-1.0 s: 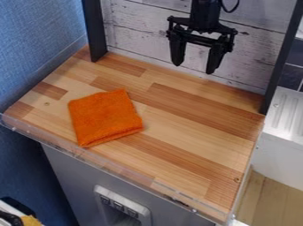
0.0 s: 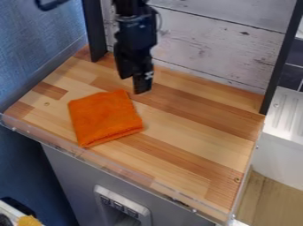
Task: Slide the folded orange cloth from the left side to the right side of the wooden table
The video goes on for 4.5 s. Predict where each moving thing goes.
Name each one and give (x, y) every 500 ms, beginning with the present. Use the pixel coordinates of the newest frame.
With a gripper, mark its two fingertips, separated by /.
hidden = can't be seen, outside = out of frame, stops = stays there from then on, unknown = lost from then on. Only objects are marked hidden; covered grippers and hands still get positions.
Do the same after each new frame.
folded orange cloth: (104, 117) (104, 117) (104, 117) (104, 117) (107, 118) (118, 120) (147, 123) (174, 129) (190, 140) (191, 142)
black robot gripper: (126, 77)/(143, 92) (115, 82)/(122, 98) (113, 93)/(114, 96) (111, 106)/(112, 110) (113, 116)/(115, 120) (124, 120)/(128, 122) (151, 123)/(155, 124) (176, 127)/(182, 129) (188, 137)/(202, 141) (167, 110)/(200, 120)

